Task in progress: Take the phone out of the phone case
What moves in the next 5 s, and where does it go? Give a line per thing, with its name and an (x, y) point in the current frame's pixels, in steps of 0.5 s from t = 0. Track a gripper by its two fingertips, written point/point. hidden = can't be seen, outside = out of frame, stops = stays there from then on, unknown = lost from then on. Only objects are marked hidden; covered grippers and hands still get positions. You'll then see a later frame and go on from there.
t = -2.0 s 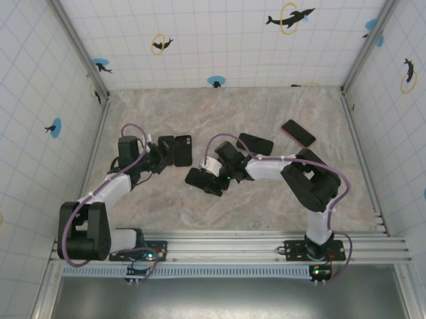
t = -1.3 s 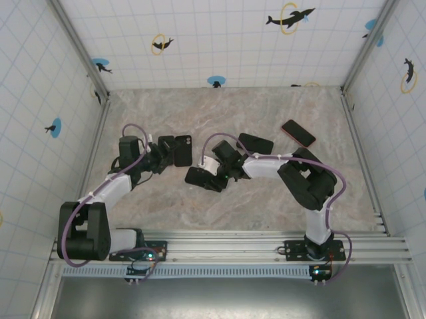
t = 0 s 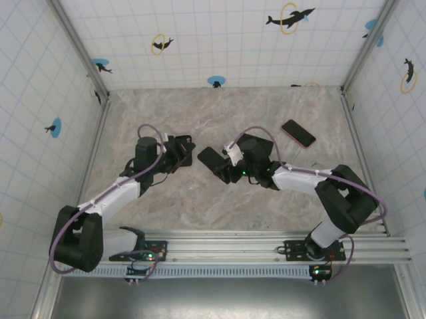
black phone with purple edge: (214, 162) (210, 153) (210, 150) (215, 141) (220, 130) (224, 122) (226, 121) (225, 122) stops
black phone case: (214, 162) (210, 153) (210, 150) (215, 141) (220, 130) (224, 122) (226, 121) (225, 122) stops
robot's left gripper: (185, 157)/(194, 145) (205, 149)/(210, 143) (207, 145)/(208, 144) (211, 138)/(212, 137) (217, 124)/(218, 123) (220, 116)/(220, 115) (222, 116)/(222, 115) (221, 114)/(221, 113) (215, 119)/(215, 119) (218, 120)/(218, 120) (218, 121)/(218, 119)
robot's right gripper: (214, 172)/(225, 162) (210, 160)/(221, 152) (213, 153)/(220, 149) (217, 152)/(227, 146) (227, 157)/(233, 154) (230, 149)/(233, 147) (228, 143)/(229, 141) (228, 141)/(229, 140) (237, 133)/(238, 133) (239, 131)/(239, 132) (239, 130)/(239, 131)

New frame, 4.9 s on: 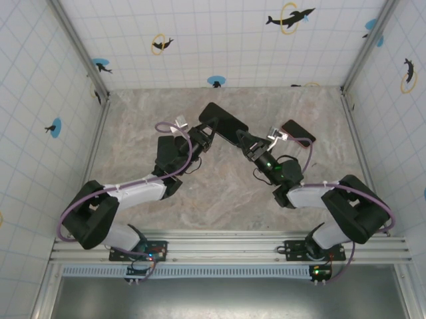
black phone with purple edge: (224, 124) (224, 124) (232, 120) (224, 139) (221, 151) (220, 159) (219, 165) (220, 166) (220, 168) (222, 162) (226, 148)
black phone case: (224, 124) (224, 124) (232, 120) (224, 139) (221, 151) (220, 159) (219, 165) (220, 166) (220, 168) (222, 162) (226, 148)
robot's left gripper: (218, 120)/(218, 119) (218, 124)/(219, 116) (209, 122)/(218, 113) (206, 116)/(225, 123) (210, 142)/(222, 156) (217, 151)/(224, 165) (225, 157)/(227, 165) (228, 160)/(228, 163) (228, 162)/(229, 164) (230, 160)/(230, 162) (232, 140)/(233, 142)
robot's right gripper: (238, 130)/(238, 131) (241, 129)/(241, 129) (248, 125)/(248, 125) (238, 138)/(239, 137) (233, 152)/(233, 151) (232, 159)/(232, 157) (231, 159)/(232, 157) (232, 159)/(232, 157) (232, 161)/(232, 159) (234, 158)/(235, 147) (249, 141)/(257, 129)

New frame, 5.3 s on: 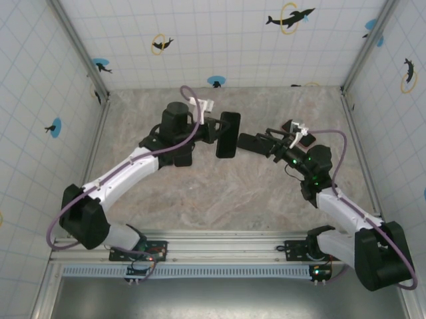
black phone with purple edge: (228, 135) (226, 120) (232, 112) (233, 112) (232, 111) (233, 111) (234, 112) (233, 117) (232, 127) (231, 134) (231, 136)
black phone case: (228, 135) (226, 120) (232, 112) (233, 112) (232, 111) (233, 112) (234, 112) (233, 118) (232, 127) (231, 134) (231, 136)
robot's left gripper: (228, 125)/(229, 125) (221, 111)/(222, 111) (225, 105)/(225, 104) (225, 104)/(225, 104) (225, 104)/(225, 103) (224, 104)/(224, 103) (227, 107)/(227, 106) (226, 102)/(226, 101) (230, 119)/(230, 120) (230, 125)/(230, 126) (231, 129)/(231, 130)
robot's right gripper: (257, 134)/(266, 130) (249, 140)/(254, 140) (239, 143)/(242, 142) (236, 137)/(237, 135) (236, 135)/(236, 135) (235, 135)/(236, 135) (243, 129)/(245, 128) (246, 140)/(252, 134) (237, 154)/(239, 146) (232, 156)/(232, 153) (233, 161)/(232, 158)

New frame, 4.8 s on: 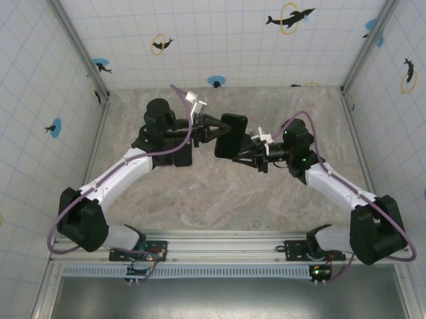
black phone with purple edge: (231, 136) (231, 135) (232, 135) (232, 134) (232, 132) (232, 132) (233, 131) (234, 129) (233, 126) (227, 119) (225, 118)
black phone case: (231, 136) (231, 135) (232, 135) (232, 134) (232, 132) (232, 132) (233, 131) (234, 129) (233, 126) (227, 119) (225, 118)
robot's left gripper: (230, 127)/(230, 129) (231, 128)/(231, 129) (231, 125)/(231, 126) (231, 121)/(231, 122) (231, 122)/(231, 123) (231, 121)/(231, 123) (234, 123)/(234, 124) (235, 120)/(235, 121) (230, 113)/(230, 113) (223, 105)/(223, 104) (220, 108)/(220, 107)
robot's right gripper: (232, 159)/(232, 156) (233, 162)/(233, 159) (233, 158)/(233, 154) (234, 165)/(233, 156) (233, 159)/(233, 154) (232, 157)/(232, 154) (232, 152)/(233, 150) (232, 149)/(233, 144) (235, 143)/(238, 136) (235, 132)/(236, 131) (234, 128)/(233, 129)

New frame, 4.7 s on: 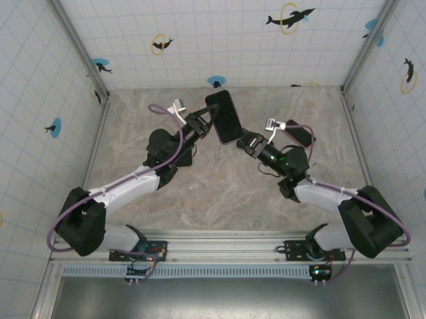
black phone with purple edge: (224, 117) (225, 118) (225, 120) (229, 118) (236, 112) (238, 110) (237, 111) (237, 113) (238, 116) (242, 114) (246, 112)
black phone case: (224, 117) (225, 118) (225, 120) (229, 118) (236, 113) (238, 111) (237, 112) (238, 114) stops
robot's left gripper: (218, 107)/(218, 106) (220, 109)/(220, 108) (220, 116)/(221, 109) (222, 119)/(223, 109) (226, 135)/(227, 125) (237, 137)/(237, 129) (240, 135)/(239, 127) (240, 133)/(238, 126) (240, 128)/(240, 126) (242, 125)/(242, 124) (248, 125)/(248, 124)
robot's right gripper: (234, 130)/(234, 130) (234, 128)/(234, 128) (234, 128)/(234, 128) (238, 124)/(237, 124) (244, 119)/(244, 119) (245, 119)/(245, 119) (243, 120)/(243, 120) (243, 123)/(243, 123) (243, 125)/(243, 125) (245, 123)/(245, 123) (242, 126)/(243, 126)

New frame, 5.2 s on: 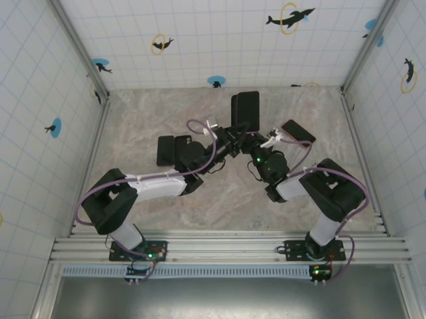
black phone with purple edge: (248, 112) (219, 122) (206, 140) (206, 148) (206, 147) (208, 148) (207, 149) (206, 153) (205, 152) (206, 151) (207, 150)
black phone case: (242, 115) (250, 116) (240, 128) (236, 133) (234, 135) (233, 136) (232, 137) stops
robot's left gripper: (249, 125)/(249, 124) (221, 134)/(221, 133) (207, 150)/(208, 149) (206, 157)/(206, 156) (207, 154)/(207, 152) (208, 157)/(209, 151) (206, 160)/(208, 153) (204, 167)/(206, 159) (198, 166)/(201, 158) (200, 167)/(203, 159) (202, 165)/(205, 156)
robot's right gripper: (246, 124)/(246, 124) (254, 123)/(254, 123) (246, 134)/(246, 135) (242, 139)/(242, 139) (240, 142)/(240, 142) (239, 141)/(240, 142) (238, 143)/(239, 143) stops

